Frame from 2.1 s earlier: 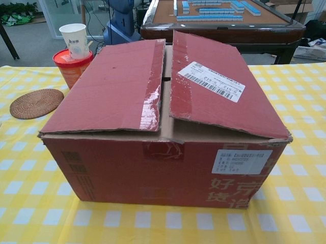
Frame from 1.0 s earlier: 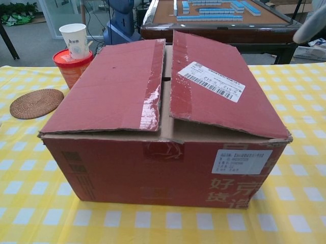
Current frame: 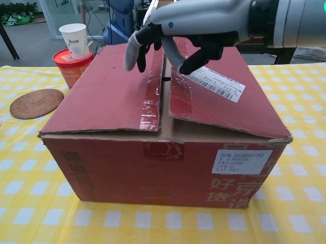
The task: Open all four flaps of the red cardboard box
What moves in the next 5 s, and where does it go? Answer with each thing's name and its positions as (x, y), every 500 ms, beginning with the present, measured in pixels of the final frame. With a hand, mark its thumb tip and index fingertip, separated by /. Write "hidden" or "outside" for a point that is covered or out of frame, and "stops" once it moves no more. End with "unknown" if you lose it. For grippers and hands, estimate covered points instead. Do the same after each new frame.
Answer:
left robot hand: outside outside outside outside outside outside outside (0, 71)/(43, 34) (77, 91)/(128, 57) (136, 101)/(174, 71) (152, 105)/(176, 80)
right robot hand: (166, 37)/(128, 69) (171, 46)/(139, 80) (188, 32)/(154, 69) (202, 10)/(164, 51) outside outside outside outside outside outside outside

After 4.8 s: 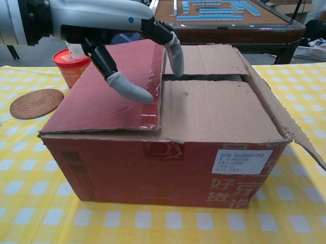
red cardboard box: (165, 121) (165, 121) (161, 122) (158, 123) stops
left robot hand: (151, 100)/(179, 75) (153, 112)/(173, 87) (142, 102)/(155, 79) (111, 65)/(123, 44) (70, 16)/(80, 7) (31, 5)/(37, 0) outside (1, 16)/(19, 5) (10, 22)/(21, 15) outside outside
right robot hand: outside outside outside outside outside outside outside outside (325, 56)/(299, 15) (280, 65)/(240, 16) (235, 76)/(195, 27)

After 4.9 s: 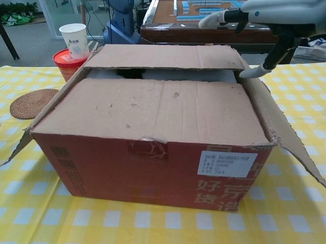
right robot hand: (241, 75)/(200, 25) (213, 79)/(176, 34) (205, 54)/(175, 7) (228, 12)/(199, 0) outside outside (245, 29)/(221, 8) (246, 65)/(228, 47) (239, 76)/(223, 66) (245, 33)/(223, 67) (238, 45)/(219, 80)

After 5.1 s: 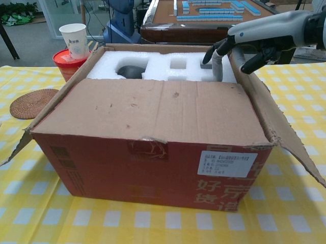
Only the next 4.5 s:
right robot hand: (236, 48)/(218, 82) (243, 46)/(223, 80) (264, 17)/(232, 52) outside outside (285, 0)/(242, 36) (288, 0)/(247, 58) (298, 0)/(254, 35) (311, 0)/(259, 20) outside

